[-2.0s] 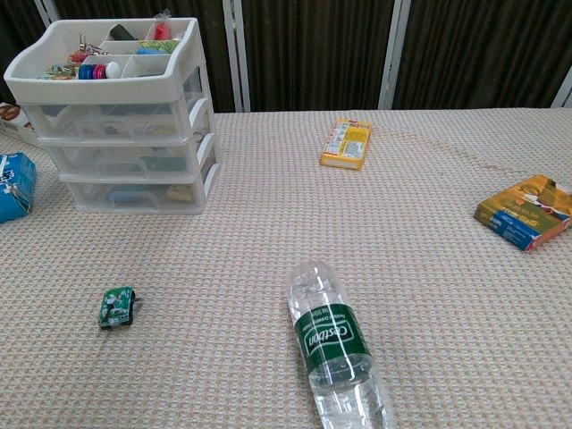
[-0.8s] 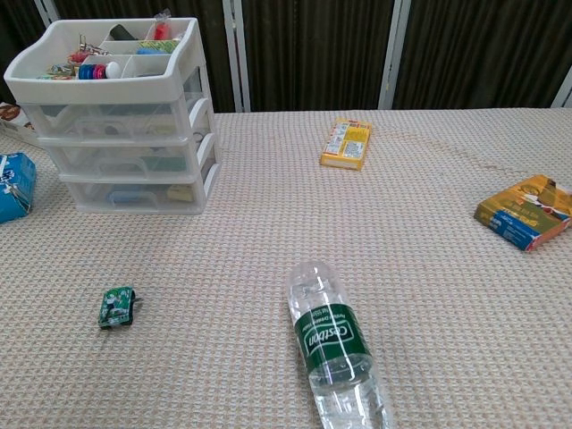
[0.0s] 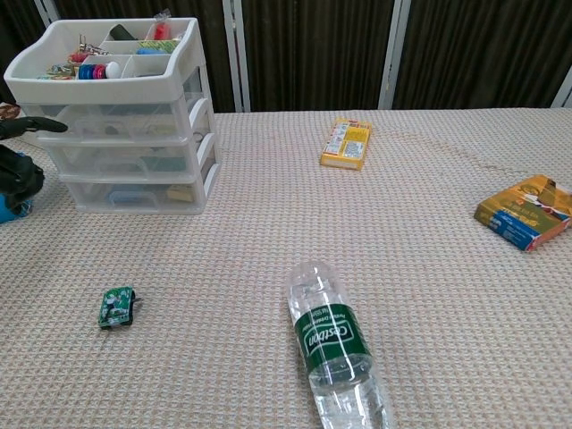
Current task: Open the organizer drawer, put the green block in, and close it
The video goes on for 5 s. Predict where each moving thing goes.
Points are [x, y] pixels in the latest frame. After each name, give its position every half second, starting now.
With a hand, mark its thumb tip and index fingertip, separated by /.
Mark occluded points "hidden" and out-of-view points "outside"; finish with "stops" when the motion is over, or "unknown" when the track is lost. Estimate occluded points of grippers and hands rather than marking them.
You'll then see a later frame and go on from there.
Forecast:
clear plastic drawer: [118, 112] [118, 112] [121, 110] [120, 110] [121, 111] [122, 111] [119, 116] [116, 119] [116, 119] [115, 121] [112, 129]
robot hand: [17, 213]/[66, 128] [77, 219]/[120, 140] [99, 211]/[137, 135] [95, 209]/[130, 130] [97, 206]/[128, 130] [111, 207]/[139, 139] [105, 209]/[138, 150] [72, 204]/[117, 144] [28, 167]/[91, 97] [0, 153]/[70, 107] [0, 160]/[65, 137]

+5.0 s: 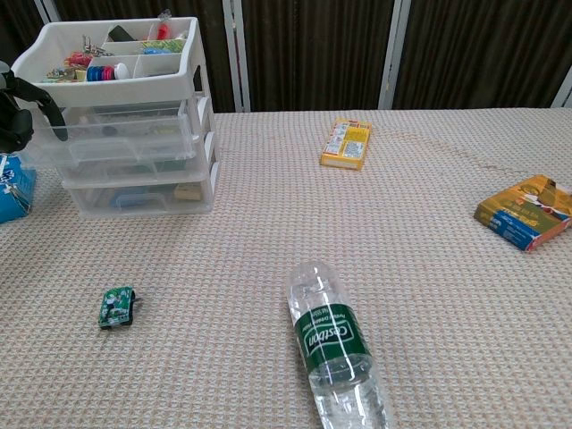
green block: [117, 307] [117, 307] [117, 307] [117, 307] [117, 307] [117, 307] [117, 307] [121, 302] [127, 289] [134, 169] [100, 110]
clear plastic drawer: [112, 130] [103, 146] stops
robot hand: [0, 161]/[64, 139] [0, 188]/[48, 165] [18, 173]/[58, 123] [0, 170]/[52, 99] [0, 286]/[65, 214] [22, 330]/[102, 255] [75, 330]/[142, 266] [104, 316]/[139, 287] [110, 301]/[142, 276] [115, 185]/[149, 154] [86, 123]/[113, 96]

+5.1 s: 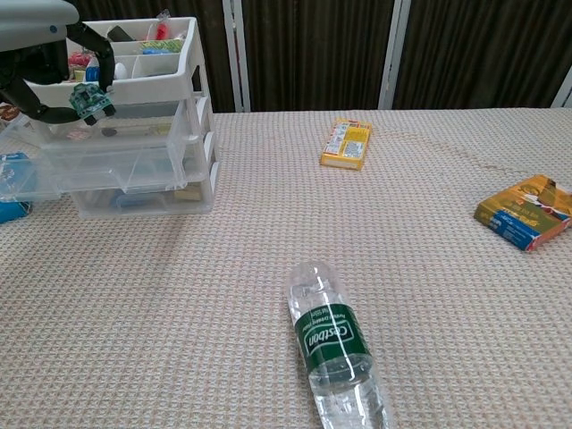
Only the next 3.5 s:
green block: [91, 102] [104, 147] [106, 146] [106, 146] [106, 145] [111, 135] [124, 112] [128, 105]
clear plastic drawer: [99, 148] [99, 148] [99, 148] [99, 148] [99, 148] [104, 140] [115, 120] [118, 114]
robot hand: [79, 114]/[104, 89] [68, 155]/[102, 110] [63, 139]/[109, 77] [37, 119]/[102, 110] [0, 160]/[84, 170] [3, 158]/[91, 161] [9, 139]/[89, 131] [4, 125]/[77, 118]

